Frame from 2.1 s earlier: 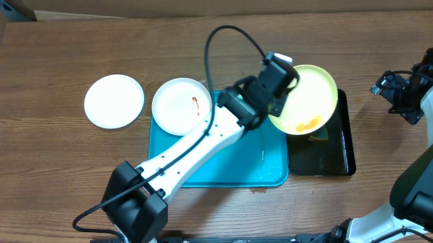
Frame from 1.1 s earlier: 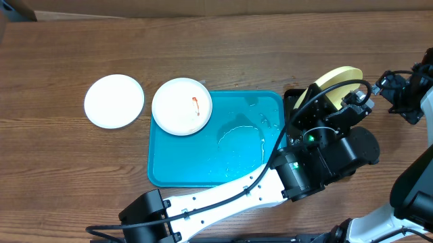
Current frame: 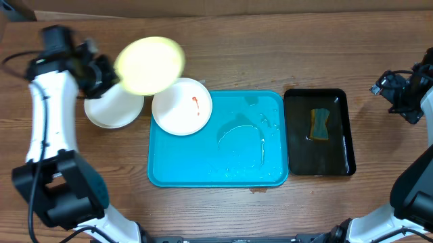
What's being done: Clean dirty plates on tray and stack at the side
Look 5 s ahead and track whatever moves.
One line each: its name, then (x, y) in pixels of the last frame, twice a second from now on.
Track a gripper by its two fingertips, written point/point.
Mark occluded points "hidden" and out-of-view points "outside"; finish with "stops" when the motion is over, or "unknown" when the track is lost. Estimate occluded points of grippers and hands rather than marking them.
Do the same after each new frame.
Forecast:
yellow plate: (150, 65) (127, 83) (116, 99) stops
pinkish white plate: (182, 107) (182, 107) (182, 107) (182, 107) (182, 107) (182, 107) (193, 117) (205, 128) (209, 131) stops
robot's left gripper: (122, 79)/(122, 79) (70, 99)/(70, 99) (72, 110)/(86, 94) (130, 103)/(141, 95) (148, 112)/(160, 107) (151, 116)/(159, 112) (162, 123)/(162, 123) (181, 141)/(184, 140) (175, 133)/(186, 131) (178, 129)/(185, 128) (179, 129)/(185, 128)
robot's right gripper: (375, 89)/(401, 110) (375, 89)/(401, 110) (375, 89)/(401, 110) (375, 89)/(401, 110) (375, 89)/(401, 110) (375, 89)/(401, 110) (375, 89)/(401, 111) (375, 89)/(401, 111) (375, 89)/(401, 110) (375, 89)/(401, 110) (331, 94)/(352, 108)

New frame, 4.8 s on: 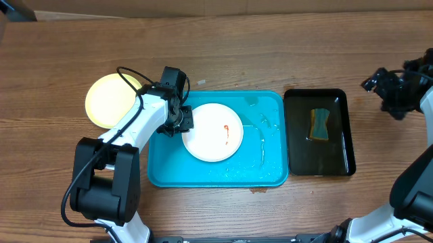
green and yellow sponge: (319, 124) (319, 124) (319, 124) (318, 128) (318, 127) (320, 126) (320, 129) (319, 132) (316, 133) (314, 134) (316, 129)
robot's left gripper: (179, 129)/(185, 128) (180, 132)/(187, 130) (179, 132)/(189, 130) (179, 132)/(190, 130) (178, 132)/(190, 130) (179, 132)/(190, 130) (179, 132)/(190, 130) (179, 132)/(190, 131) (180, 131)/(190, 130) (182, 132)/(188, 131) (186, 135)/(187, 135)
robot's right gripper: (360, 85)/(380, 104) (307, 111)/(333, 119) (308, 127)/(331, 132) (309, 129)/(328, 133) (309, 123)/(327, 126) (319, 116)/(319, 116) (310, 123)/(331, 127) (309, 127)/(332, 131) (311, 135)/(311, 135) (310, 135)/(310, 135) (316, 135)/(316, 135)

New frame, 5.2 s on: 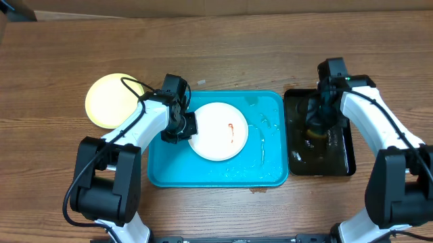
pinkish white plate: (218, 132) (219, 130) (223, 132) (226, 133) (228, 133) (228, 133) (228, 133) (228, 133) (228, 133) (228, 133) (228, 126)
green and yellow sponge: (318, 126) (322, 127) (304, 125) (270, 123) (249, 124) (247, 130) (238, 135) (257, 133) (284, 130) (311, 127) (315, 125)
robot's left gripper: (188, 136)/(191, 135) (191, 136)/(191, 136) (193, 134)/(193, 134) (199, 136)/(199, 136) (199, 136)/(199, 136) (199, 136)/(199, 136) (199, 136)/(199, 136) (199, 136)/(199, 136) (195, 137)/(202, 135) stops
robot's right gripper: (318, 123)/(318, 123) (322, 126)/(322, 126) (320, 125)/(320, 125) (270, 105)/(270, 105) (250, 122)/(250, 122) (244, 130)/(244, 130) (235, 134)/(235, 134) (217, 123)/(217, 123) (291, 110)/(291, 110) (309, 122)/(320, 123) (313, 96)/(336, 100)

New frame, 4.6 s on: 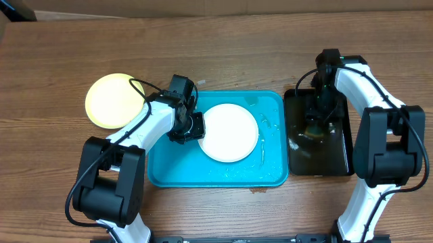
pinkish white plate: (228, 133) (228, 124) (228, 115) (239, 105) (291, 99) (324, 106) (310, 107) (296, 108) (238, 97) (140, 81) (106, 88)
robot's left gripper: (195, 137)/(203, 135) (196, 137)/(205, 135) (201, 137)/(201, 137) (205, 97)/(205, 97) (259, 92)/(259, 92) (304, 97)/(304, 97) (309, 92)/(310, 92) (294, 108)/(294, 108) (202, 84)/(202, 84) (90, 91)/(90, 91) (80, 105)/(80, 105)
robot's right gripper: (308, 122)/(322, 123) (320, 89)/(348, 96) (359, 87)/(389, 102) stops

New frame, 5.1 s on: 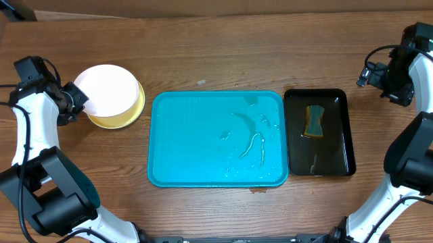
pinkish white plate: (106, 90) (115, 101) stops
robot's left gripper: (80, 106)/(80, 106) (83, 108)/(99, 92) (99, 99)/(117, 80) (82, 107)/(106, 89) stops
robot's right gripper: (360, 86)/(390, 100) (360, 86)/(390, 100) (360, 86)/(390, 100) (360, 86)/(390, 100) (356, 55)/(394, 67) (369, 80)/(428, 75) (362, 133)/(414, 125) (327, 132)/(367, 124) (312, 136)/(347, 132) (310, 139)/(345, 135) (310, 139)/(344, 135)

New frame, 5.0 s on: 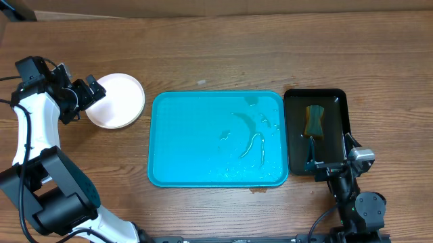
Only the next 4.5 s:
robot's left gripper: (80, 108)/(104, 90) (80, 108)/(104, 90) (84, 106)/(109, 89) (112, 68)/(147, 61) (107, 91)/(147, 89) (120, 126)/(157, 128) (115, 130)/(155, 137) (126, 141)/(160, 141) (123, 143)/(158, 142) (123, 143)/(158, 142)

